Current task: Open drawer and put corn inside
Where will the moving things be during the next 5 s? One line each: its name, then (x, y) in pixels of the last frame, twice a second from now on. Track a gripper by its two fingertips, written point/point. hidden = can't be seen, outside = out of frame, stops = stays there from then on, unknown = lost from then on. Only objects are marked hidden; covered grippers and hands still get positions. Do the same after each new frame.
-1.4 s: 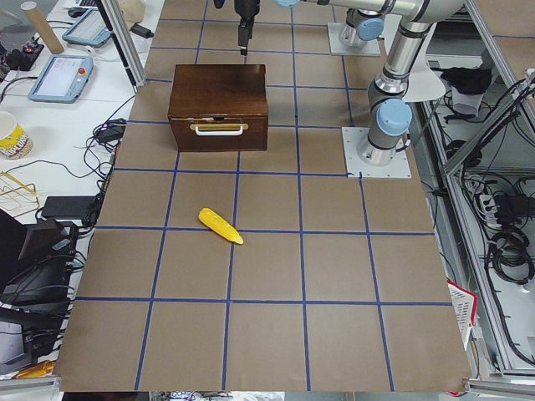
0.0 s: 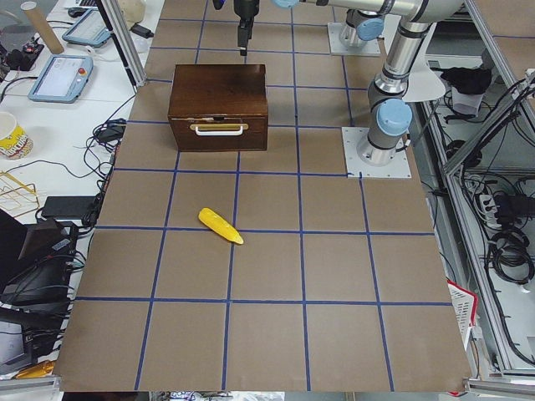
robot's left gripper: (244, 56)/(249, 41) (242, 58)/(246, 42) (234, 74)/(238, 57) (220, 113)/(222, 93) (215, 146)/(219, 125) (213, 154)/(216, 132) (213, 154)/(216, 132) (213, 152)/(217, 129) (215, 153)/(217, 130) stops

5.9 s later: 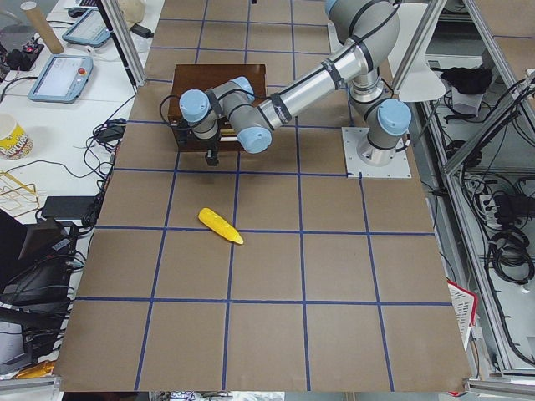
wooden drawer with white handle: (219, 118) (219, 124) (218, 129) (218, 133) (218, 136) (218, 138) stops
robot's left gripper: (217, 162)/(218, 140) (217, 171)/(218, 149) (216, 175)/(217, 153) (217, 179)/(217, 156) (215, 182)/(215, 159) (215, 185)/(214, 162) (215, 188)/(214, 164) (214, 190)/(216, 166) (211, 209)/(220, 187) (213, 228)/(223, 206) (213, 239)/(222, 217)

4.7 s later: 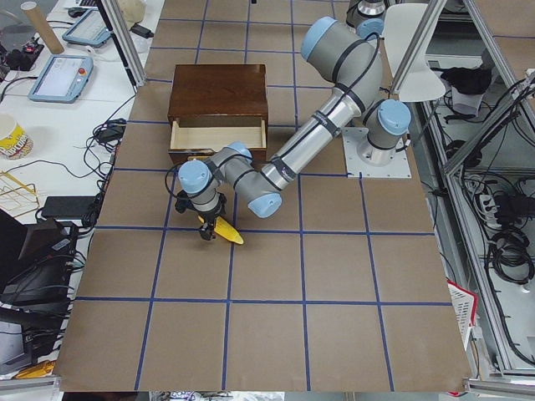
yellow corn cob: (220, 226) (221, 226) (222, 226) (221, 226) (221, 226) (218, 216) (212, 192) (206, 167) (204, 143) (209, 129) (217, 136)
robot's left gripper: (213, 236)/(223, 214) (214, 239)/(222, 217) (216, 239)/(224, 217) (218, 238)/(226, 217) (221, 232)/(224, 222) (220, 232)/(223, 222) (213, 220)/(216, 212) (204, 185)/(206, 177) (205, 142)/(205, 134) (213, 136)/(213, 129) (219, 142)/(219, 136)

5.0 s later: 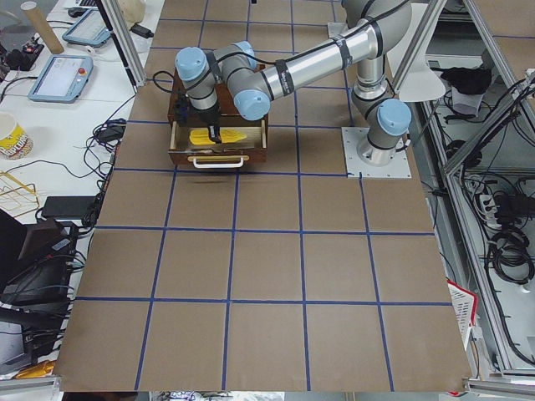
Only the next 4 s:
robot's left gripper: (219, 142)/(219, 136) (219, 144)/(219, 138) (218, 144)/(217, 125) (217, 127)/(216, 107) (225, 92)/(229, 75) (239, 62)/(241, 46) (245, 54)/(246, 39) (245, 54)/(246, 38) (246, 59)/(246, 42)

